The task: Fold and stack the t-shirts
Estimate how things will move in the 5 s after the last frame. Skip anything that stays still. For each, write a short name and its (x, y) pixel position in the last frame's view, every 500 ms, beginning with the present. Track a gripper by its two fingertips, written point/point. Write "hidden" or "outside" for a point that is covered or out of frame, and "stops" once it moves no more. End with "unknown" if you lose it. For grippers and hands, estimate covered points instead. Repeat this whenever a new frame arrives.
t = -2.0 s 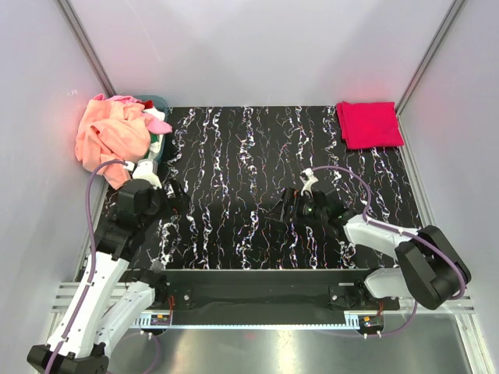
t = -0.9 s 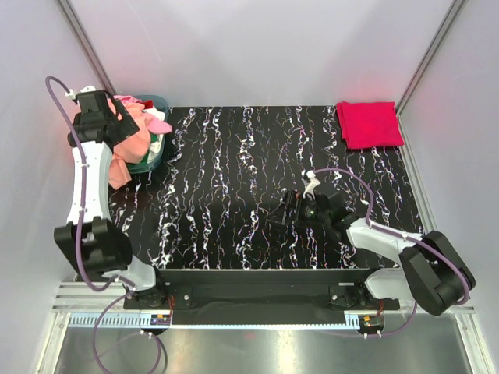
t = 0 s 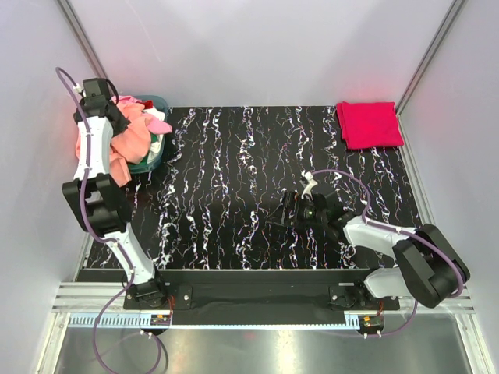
salmon t-shirt: (114, 138) (131, 142) (134, 143) (134, 143) (134, 143) (141, 136) (237, 162) (320, 212) (318, 213) stops
robot's left gripper: (122, 130)/(122, 130) (155, 32)/(155, 32) (147, 91)/(172, 81) (144, 155)/(167, 143) (147, 163)/(163, 154) (167, 142)/(167, 142) (183, 74)/(188, 73) (196, 178)/(218, 172) (234, 209)/(254, 210) (239, 223)/(258, 224) (232, 229)/(251, 231)
robot's right gripper: (268, 219)/(285, 223) (272, 216)/(288, 219) (287, 209)/(303, 210) (283, 222)/(301, 226) (282, 222)/(300, 225) (282, 222)/(300, 226) (288, 213)/(306, 216) (312, 199)/(333, 204) (314, 215)/(338, 225) (329, 224)/(347, 238) (332, 225)/(333, 227)

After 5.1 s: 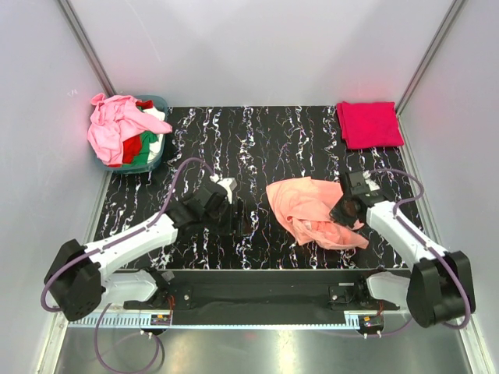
salmon t-shirt: (314, 210) (312, 203) (298, 212) (298, 212) (298, 212) (298, 212) (298, 212) (297, 211) (295, 210) (294, 209) (288, 207)
robot's left gripper: (232, 230)/(251, 231) (220, 225)/(240, 226) (208, 232)/(229, 231) (229, 221)/(247, 223) (240, 214)/(254, 217) (235, 210)/(253, 215) (235, 211)/(254, 218) (237, 206)/(246, 210) (243, 202)/(243, 202) (234, 185)/(234, 185) (206, 182)/(206, 182)
robot's right gripper: (334, 219)/(334, 219) (276, 177)/(280, 178) (269, 197)/(296, 199) (287, 215)/(313, 219) (292, 211)/(318, 216) (295, 210)/(321, 215) (296, 210)/(322, 216) (296, 211)/(322, 216) (296, 212)/(321, 217) (299, 210)/(325, 216) (320, 190)/(341, 200)

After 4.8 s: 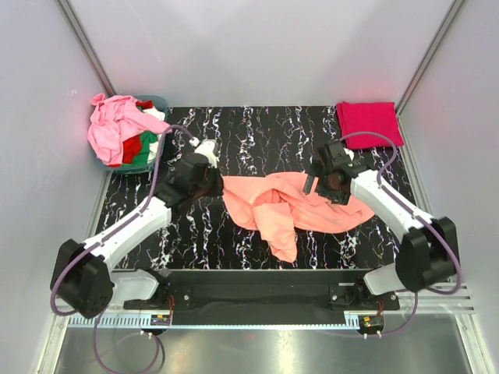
salmon t-shirt: (292, 207) (281, 206) (273, 205) (273, 205) (273, 205) (274, 204) (280, 185) (257, 209) (238, 223) (307, 215) (334, 199)
robot's left gripper: (224, 183)/(224, 183) (194, 186)/(194, 186) (190, 189)/(190, 189) (190, 189)/(190, 189) (190, 189)/(190, 189) (189, 189)/(189, 189) (169, 141)/(169, 141) (102, 150)/(102, 150) (24, 148)/(24, 148) (183, 130)/(205, 127) (187, 154)/(212, 150)
robot's right gripper: (308, 193)/(332, 201) (336, 185)/(353, 197) (351, 195)/(364, 208) (345, 196)/(355, 208) (349, 202)/(349, 203) (355, 192)/(355, 192) (386, 127)/(386, 127) (418, 119)/(418, 119) (446, 111)/(446, 111) (354, 133)/(372, 151) (350, 142)/(371, 159)

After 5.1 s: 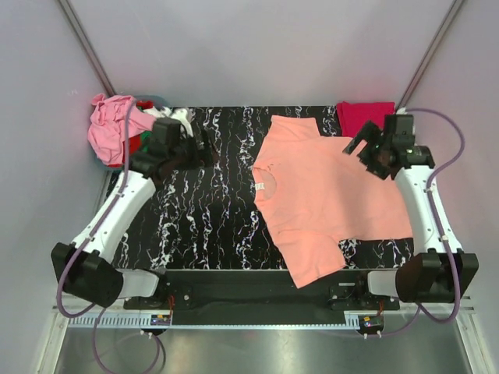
salmon t-shirt: (337, 196) (337, 196) (336, 196) (301, 197) (282, 201) (282, 201) (282, 201) (269, 191) stops
robot's left gripper: (195, 161)/(220, 158) (209, 193)/(234, 192) (170, 200)/(198, 199) (164, 202)/(192, 201) (164, 202)/(192, 201) (203, 172)/(230, 172) (223, 161)/(244, 158) (199, 146)/(219, 140) (196, 138)/(219, 134) (206, 225)/(232, 226) (209, 280)/(232, 279)
robot's right gripper: (345, 152)/(366, 168) (292, 179)/(315, 186) (263, 187)/(284, 190) (220, 190)/(241, 190) (208, 199)/(230, 198) (293, 143)/(315, 151) (284, 155)/(304, 161) (267, 137)/(283, 146) (279, 139)/(298, 148) (333, 201)/(354, 216) (332, 197)/(353, 213)

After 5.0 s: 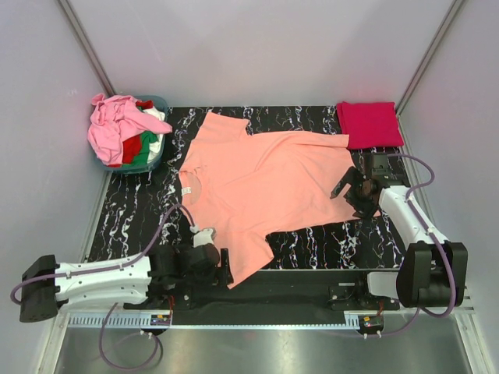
robot's left gripper: (209, 280)/(232, 279) (227, 279)/(242, 277) (228, 269)/(228, 269) (215, 267)/(215, 267) (213, 266)/(213, 266) (208, 265)/(208, 265) (198, 261)/(198, 261) (195, 258)/(195, 258) (190, 215)/(190, 215) (186, 192)/(186, 192) (185, 184)/(185, 184)
robot's right gripper: (332, 197)/(353, 213) (332, 200)/(352, 216) (348, 204)/(365, 224) (367, 213)/(376, 232) (372, 204)/(376, 214) (371, 214)/(371, 214) (367, 221)/(367, 221) (361, 227)/(361, 227) (369, 206)/(369, 206) (365, 198)/(365, 198) (362, 193)/(362, 193)

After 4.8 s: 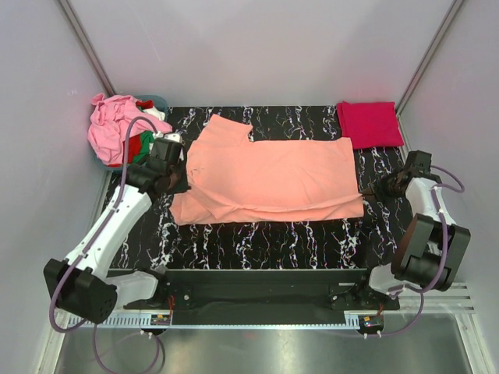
salmon t-shirt: (264, 178) (264, 178) (264, 177) (264, 177) (264, 177) (264, 177) (264, 177) (264, 177) (266, 181) (269, 189) (271, 192)
robot's left gripper: (184, 186)/(184, 186) (187, 181)/(187, 181) (185, 174)/(187, 174) (170, 179)/(191, 173) (173, 220)/(193, 209) (175, 231)/(194, 216) (175, 226)/(193, 211) (182, 215)/(182, 215) (178, 210)/(178, 210) (183, 230)/(187, 225) (175, 231)/(190, 218)
robot's right gripper: (362, 194)/(362, 194) (359, 191)/(359, 191) (355, 182)/(361, 194) (359, 170)/(371, 191) (351, 201)/(364, 221) (347, 211)/(359, 231) (348, 211)/(360, 229) (355, 213)/(355, 213) (365, 215)/(365, 215) (368, 219)/(372, 226) (368, 208)/(381, 232)

